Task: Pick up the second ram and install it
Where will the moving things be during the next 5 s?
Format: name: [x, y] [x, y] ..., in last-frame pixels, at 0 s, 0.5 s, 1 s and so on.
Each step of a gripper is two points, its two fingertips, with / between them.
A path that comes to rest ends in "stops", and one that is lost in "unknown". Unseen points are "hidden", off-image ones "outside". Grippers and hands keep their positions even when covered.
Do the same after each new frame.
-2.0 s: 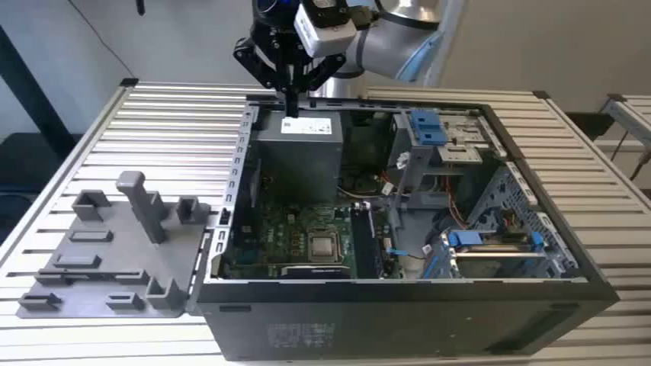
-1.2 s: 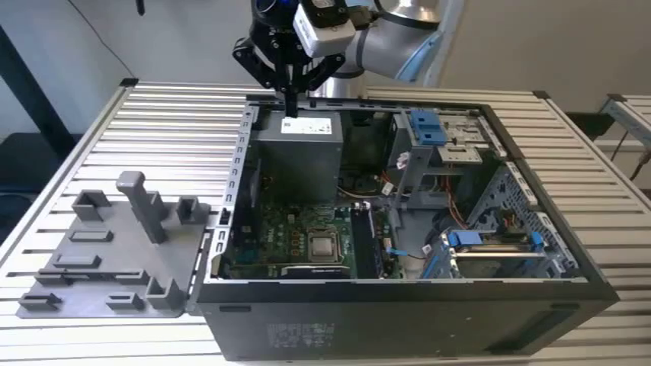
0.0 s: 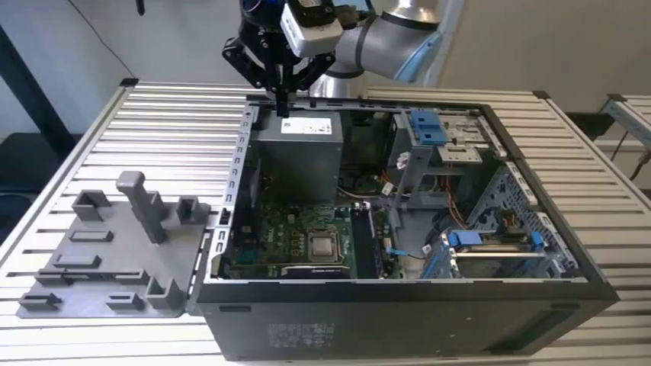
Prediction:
gripper: [283, 113]/[282, 113] [277, 113]/[276, 113] [272, 113]/[271, 113] [267, 113]/[267, 113] [262, 113]/[262, 113] [257, 113]/[256, 113] [252, 113]/[251, 113] [246, 113]/[246, 113] [241, 113]/[240, 113] [236, 113]/[235, 113] [230, 113]/[230, 113]

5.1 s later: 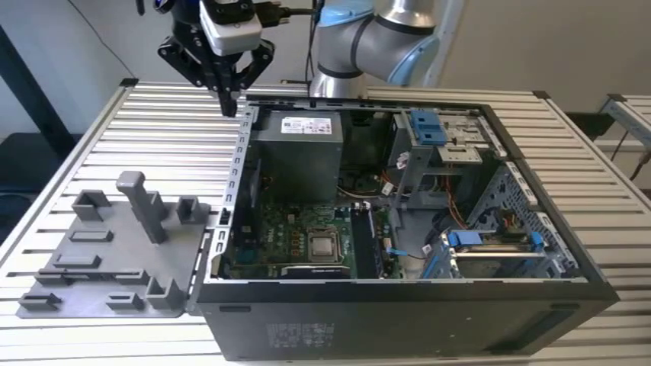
gripper: [229, 113]/[229, 113] [222, 113]/[222, 113] [214, 113]/[213, 113] [204, 113]/[204, 113] [195, 113]/[194, 113] [185, 113]/[185, 113] [178, 113]/[178, 113] [170, 113]/[169, 113] [159, 114]/[159, 114] [151, 114]/[151, 114] [145, 116]/[144, 116]

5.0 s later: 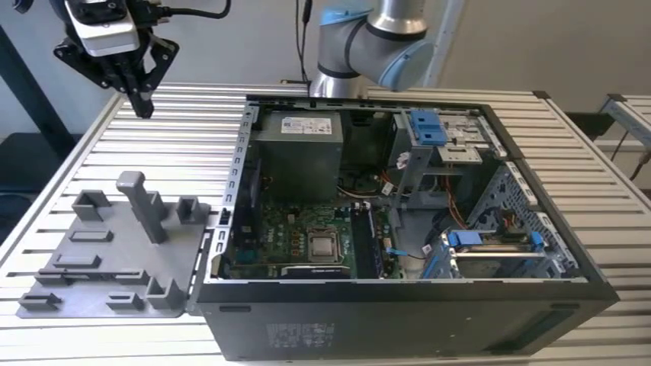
gripper: [145, 116]/[144, 116] [137, 116]/[137, 116] [128, 116]/[127, 116] [117, 115]/[117, 115] [107, 115]/[107, 115] [98, 115]/[97, 115] [89, 115]/[88, 115] [82, 115]/[82, 115] [79, 115]/[79, 115] [78, 115]/[78, 115] [74, 122]/[74, 122]

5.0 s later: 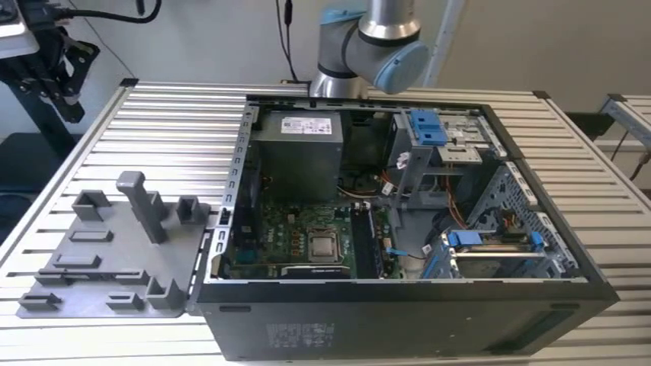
gripper: [74, 122]/[74, 122] [69, 129]/[68, 129] [63, 137]/[63, 137] [57, 143]/[56, 143] [51, 151]/[50, 151] [43, 162]/[42, 162] [34, 174]/[34, 174] [27, 184]/[27, 184] stops

